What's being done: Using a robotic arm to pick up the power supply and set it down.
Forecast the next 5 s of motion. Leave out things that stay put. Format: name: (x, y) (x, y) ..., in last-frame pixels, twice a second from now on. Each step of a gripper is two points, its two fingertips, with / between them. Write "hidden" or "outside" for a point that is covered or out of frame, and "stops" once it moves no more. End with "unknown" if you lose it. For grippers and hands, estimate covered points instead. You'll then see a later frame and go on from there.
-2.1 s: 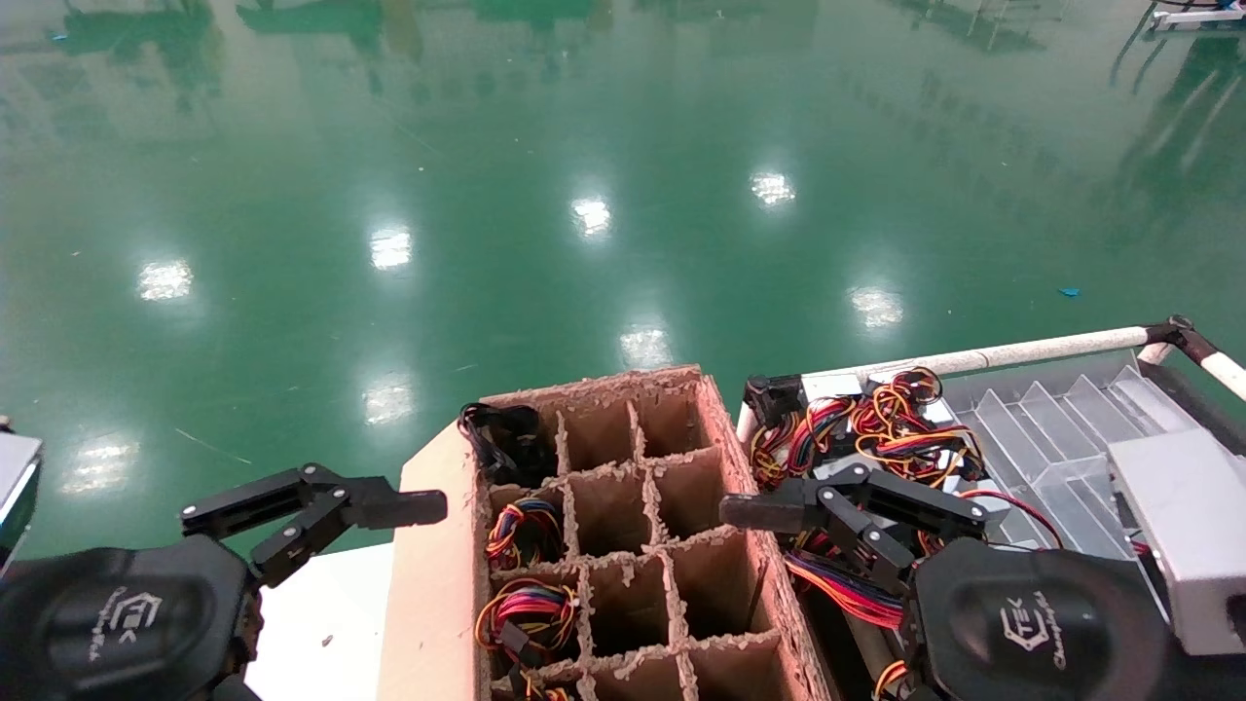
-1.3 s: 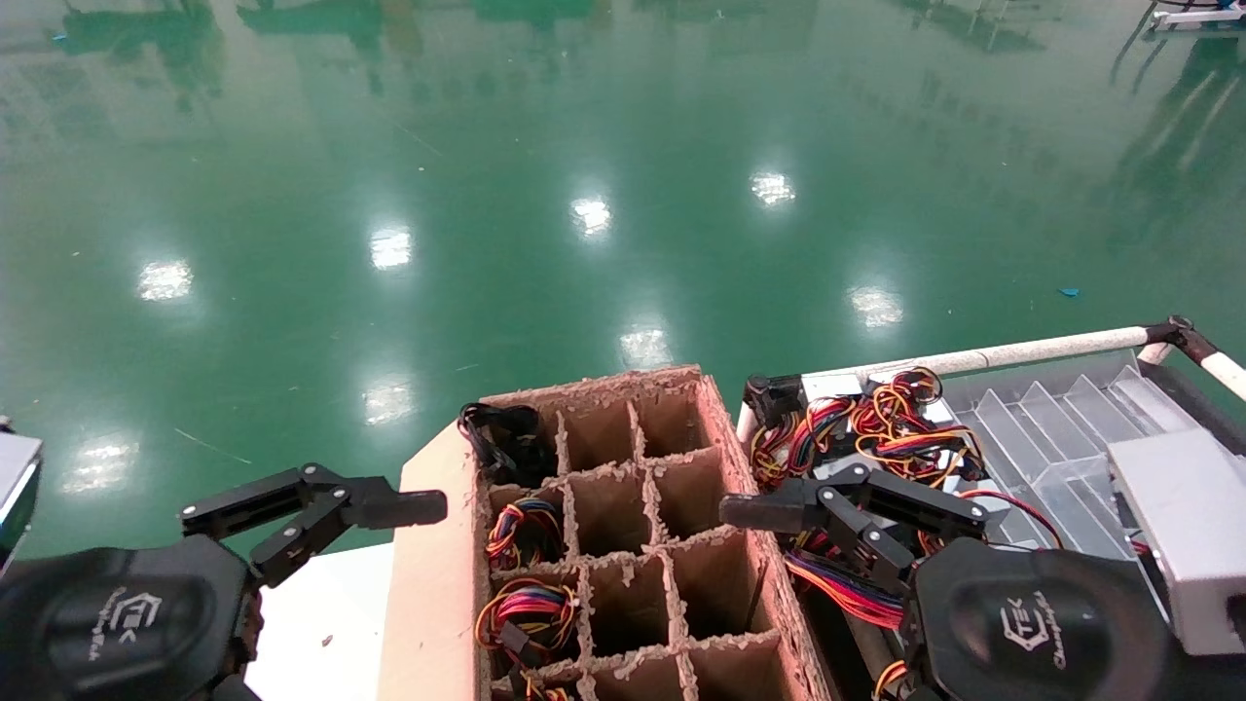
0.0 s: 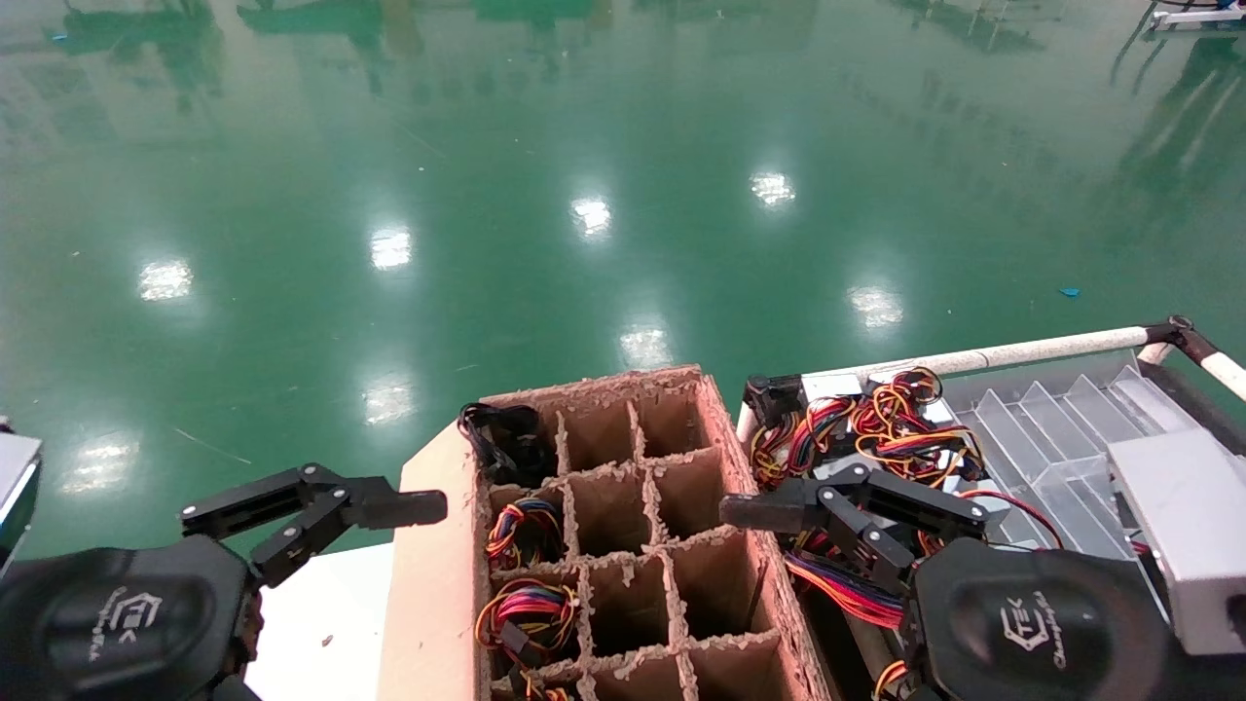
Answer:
grey power supply with coloured cables: (539, 693) (539, 693) (539, 693) (539, 693) (539, 693) (539, 694) (539, 695) (552, 652) (583, 544) (614, 436) (702, 365)
left gripper: (446, 506)/(440, 699) (460, 531)/(459, 676) (475, 555)/(477, 651) (481, 573)/(484, 632) (481, 588)/(482, 617) (476, 575)/(477, 634) (468, 543)/(471, 672) (462, 522)/(465, 696) stops
right gripper: (720, 510)/(732, 699) (703, 530)/(711, 699) (686, 551)/(690, 699) (627, 586)/(634, 699) (541, 631)/(554, 699) (513, 663)/(526, 699) (523, 687)/(533, 699) (542, 635)/(549, 637) (574, 469)/(576, 478) (606, 304)/(604, 319) (705, 212)/(701, 228)

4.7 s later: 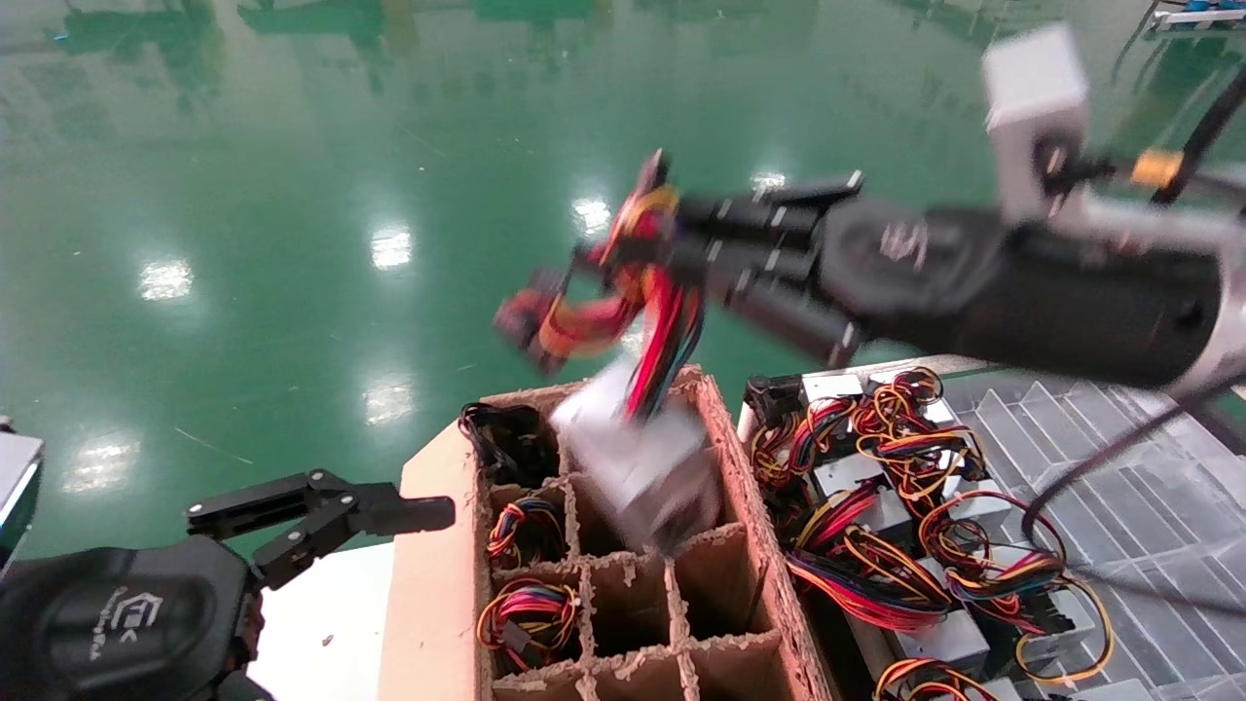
grey power supply with coloured cables: (627, 393) (753, 346) (879, 299) (978, 268) (969, 303) (961, 338) (966, 356) (973, 358) (978, 345) (984, 353) (992, 371)
left gripper: (454, 512)/(452, 699) (460, 519)/(460, 695) (466, 526)/(468, 688) (469, 530)/(472, 685) (459, 520)/(459, 692) (450, 510)/(445, 698) stops
right gripper: (619, 238)/(615, 255) (762, 195)/(758, 210) (904, 153)/(900, 165) (1015, 128)/(1011, 138) (998, 176)/(995, 186) (982, 224)/(978, 234) (995, 253)/(989, 263) (1022, 255)/(1014, 265) (1029, 236)/(1020, 244) (1046, 248)/(1036, 255) (1068, 275)/(1057, 282)

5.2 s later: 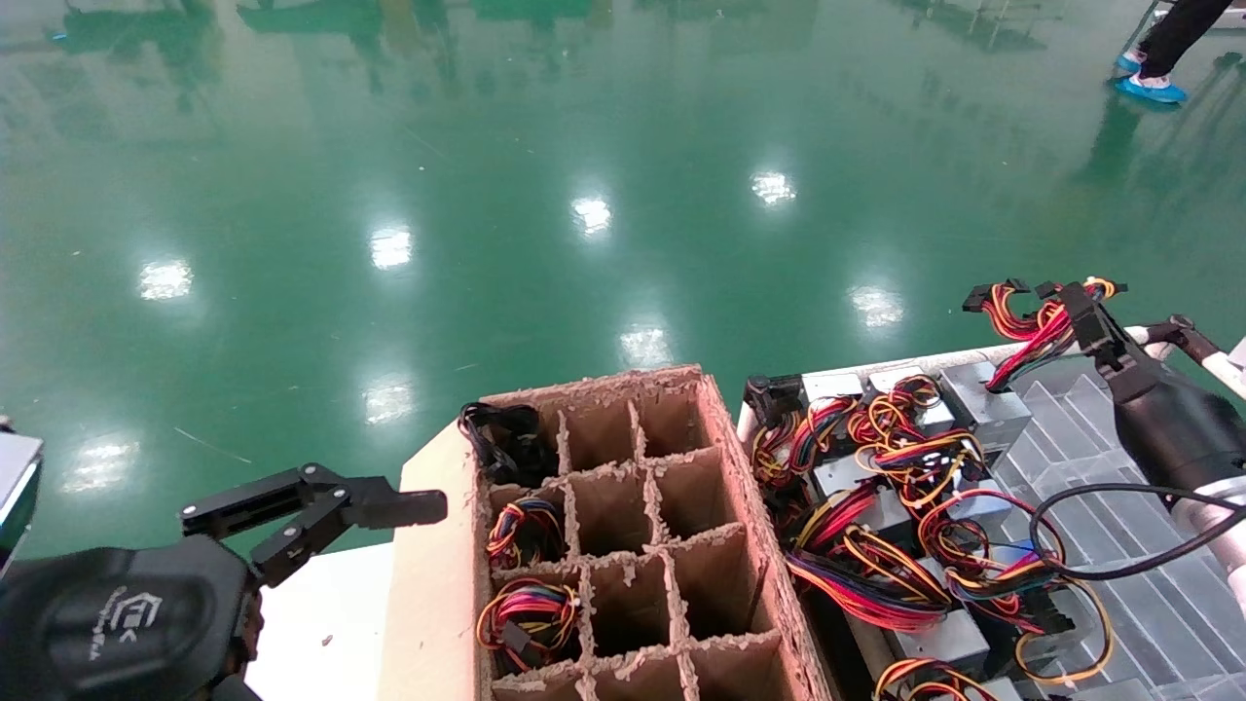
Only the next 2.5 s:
grey power supply with coloured cables: (995, 378) (985, 376) (979, 382) (977, 391) stops
right gripper: (1077, 286)/(1065, 292) (1053, 281)/(1042, 287) (1039, 287)/(1027, 293) (1053, 298)/(1018, 288) (1079, 284)/(1015, 256) (1092, 240)/(1020, 214)

